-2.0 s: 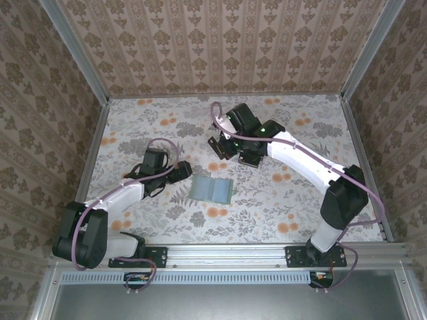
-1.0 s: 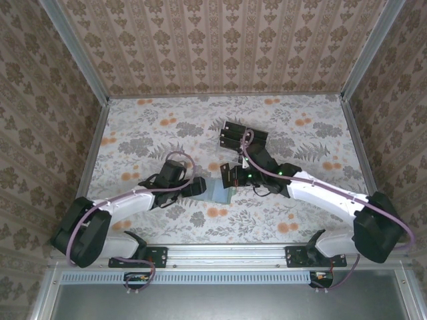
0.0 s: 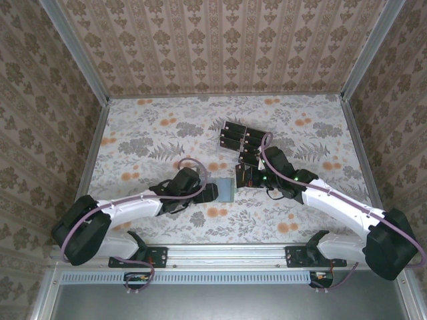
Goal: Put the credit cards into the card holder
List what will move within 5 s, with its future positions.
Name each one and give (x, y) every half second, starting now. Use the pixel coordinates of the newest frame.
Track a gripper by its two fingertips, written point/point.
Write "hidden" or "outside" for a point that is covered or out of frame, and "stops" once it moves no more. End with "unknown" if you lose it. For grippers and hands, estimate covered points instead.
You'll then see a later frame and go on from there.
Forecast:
black credit card: (241, 175) (236, 177) (227, 181) (223, 184) (222, 185) (222, 187) (220, 187) (217, 187) stops
robot's left gripper: (194, 193)/(214, 191) (181, 189)/(203, 185) (181, 188)/(203, 186) (181, 189)/(203, 188) (180, 189)/(202, 189) (175, 190)/(197, 191) stops
robot's right gripper: (245, 176)/(245, 176) (241, 177)/(241, 177) (229, 182)/(230, 182) (227, 185)/(228, 185) (227, 187)/(227, 187) (226, 187)/(227, 188) (224, 187)/(224, 187) (222, 187)/(222, 188) stops

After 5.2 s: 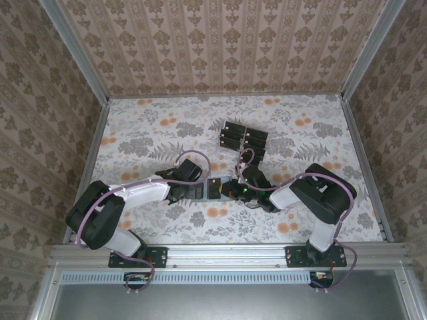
black credit card: (214, 189) (211, 189) (209, 189) (208, 189) (208, 189) (208, 189) (206, 189) (202, 189) (201, 189) stops
robot's left gripper: (173, 189)/(196, 191) (173, 189)/(196, 191) (173, 189)/(196, 190) (165, 187)/(188, 186) (161, 190)/(185, 189) (159, 191)/(183, 191) (161, 192)/(184, 192) (163, 192)/(186, 192) (161, 190)/(184, 190) stops
robot's right gripper: (220, 189)/(220, 190) (218, 189)/(218, 189) (211, 187)/(217, 189) (212, 184)/(221, 185) (214, 189)/(216, 190) (217, 189)/(217, 189) (212, 189)/(213, 189) (208, 189)/(208, 190) (207, 186)/(207, 186) (209, 187)/(209, 188) (209, 190)/(209, 190)

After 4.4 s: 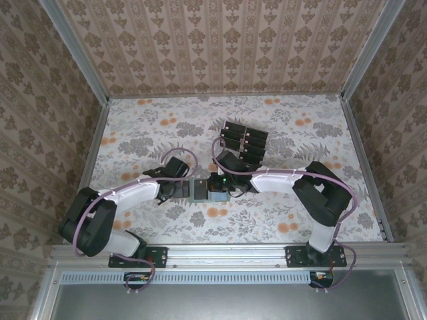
robot's left gripper: (159, 190)/(182, 190) (160, 191)/(183, 190) (161, 191)/(184, 190) (160, 190)/(183, 189) (161, 183)/(184, 181) (161, 183)/(185, 181) (173, 183)/(196, 184) (178, 186)/(200, 189) (178, 184)/(201, 187) (176, 186)/(200, 189) (186, 188)/(209, 194)
robot's right gripper: (208, 186)/(209, 186) (209, 190)/(210, 190) (206, 190)/(207, 190) (205, 190)/(206, 190) (206, 180)/(216, 179) (209, 184)/(220, 182) (205, 184)/(217, 183) (203, 183)/(214, 183) (204, 182)/(216, 182) (201, 182)/(213, 183) (200, 183)/(212, 185)

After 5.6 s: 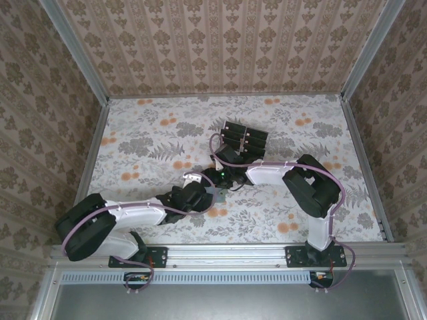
robot's left gripper: (184, 190)/(207, 195) (181, 192)/(204, 196) (181, 192)/(203, 195) (179, 188)/(202, 191) (159, 184)/(183, 181) (154, 185)/(177, 181) (155, 185)/(178, 181) (158, 183)/(182, 179) (161, 184)/(185, 180) (169, 179)/(192, 176) (188, 152)/(210, 142)
robot's right gripper: (200, 183)/(212, 185) (203, 184)/(216, 186) (205, 188)/(217, 190) (201, 186)/(213, 189) (195, 184)/(207, 186) (181, 181)/(193, 184) (194, 176)/(208, 176) (214, 194)/(228, 190) (230, 187)/(230, 187) (227, 179)/(240, 177) (242, 158)/(258, 157)

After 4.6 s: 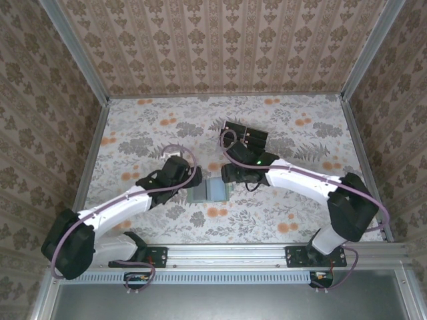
black credit card: hidden (250, 159) (250, 159) (250, 159) (251, 158) (250, 159) (243, 162) (242, 163) (242, 163) (241, 162) (238, 159)
robot's left gripper: (173, 175)/(196, 172) (191, 145)/(212, 133) (206, 129)/(222, 109) (210, 125)/(226, 104) (210, 124)/(226, 105) (189, 146)/(205, 128) (178, 153)/(193, 135) (179, 155)/(194, 138) stops
robot's right gripper: (227, 174)/(241, 172) (241, 154)/(257, 151) (240, 155)/(254, 149) (242, 153)/(255, 147) (244, 156)/(256, 151) (245, 158)/(255, 152) (239, 162)/(247, 157) (242, 164)/(247, 160) (242, 163)/(246, 159) (242, 161)/(244, 159) (241, 158)/(241, 157)

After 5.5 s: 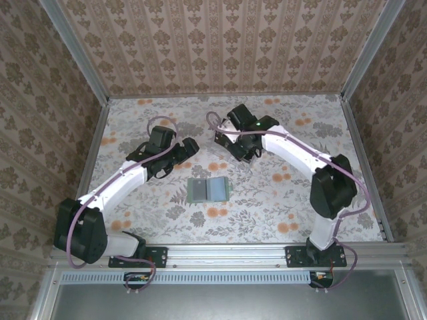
black credit card: (236, 153) (219, 171) (215, 186) (213, 185) (216, 188) (216, 187) stops
robot's left gripper: (177, 161)/(195, 148) (171, 179)/(193, 175) (170, 186)/(193, 186) (175, 187)/(197, 188) (171, 191)/(194, 193) (170, 192)/(192, 193) (169, 192)/(192, 193) (169, 192)/(192, 193) (168, 192)/(191, 193) (167, 191)/(190, 192) (169, 183)/(192, 185)
robot's right gripper: (234, 151)/(235, 150) (220, 176)/(220, 176) (218, 185)/(218, 185) (216, 183)/(216, 183) (220, 187)/(220, 187) (219, 185)/(219, 186) (214, 181)/(215, 181) (216, 184)/(217, 185) (215, 185)/(215, 185) (217, 186)/(217, 186) (218, 183)/(219, 183)

